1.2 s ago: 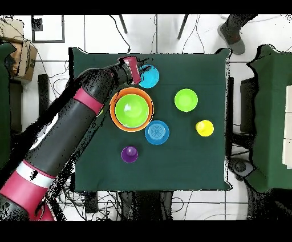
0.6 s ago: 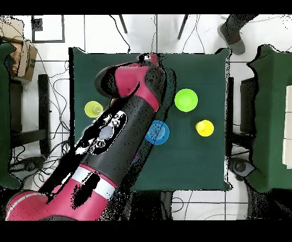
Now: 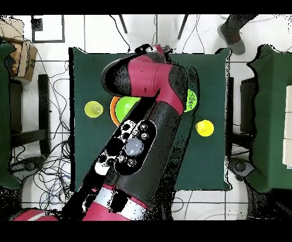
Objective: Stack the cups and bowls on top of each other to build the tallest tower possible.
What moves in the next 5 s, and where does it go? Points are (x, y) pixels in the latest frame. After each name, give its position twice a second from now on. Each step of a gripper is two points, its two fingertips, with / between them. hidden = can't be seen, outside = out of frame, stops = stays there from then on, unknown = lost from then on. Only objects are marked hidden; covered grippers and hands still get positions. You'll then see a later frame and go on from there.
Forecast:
gripper: (169, 48)/(174, 59) (160, 43)/(165, 54) (169, 40)/(174, 50) (170, 37)/(175, 48) (174, 32)/(179, 43) (178, 34)/(183, 45) (178, 41)/(184, 52) (176, 42)/(182, 53) (178, 57)/(183, 67) (175, 75)/(179, 85) (170, 77)/(174, 88)

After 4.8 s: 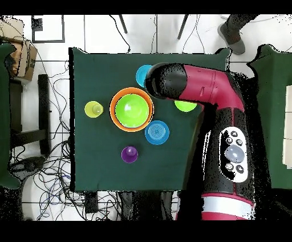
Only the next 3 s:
gripper: (171, 76)/(175, 86) (169, 79)/(173, 89) (170, 79)/(175, 90) (176, 83)/(180, 93) (183, 86)/(187, 96) (196, 90)/(199, 101) (229, 103)/(232, 114)

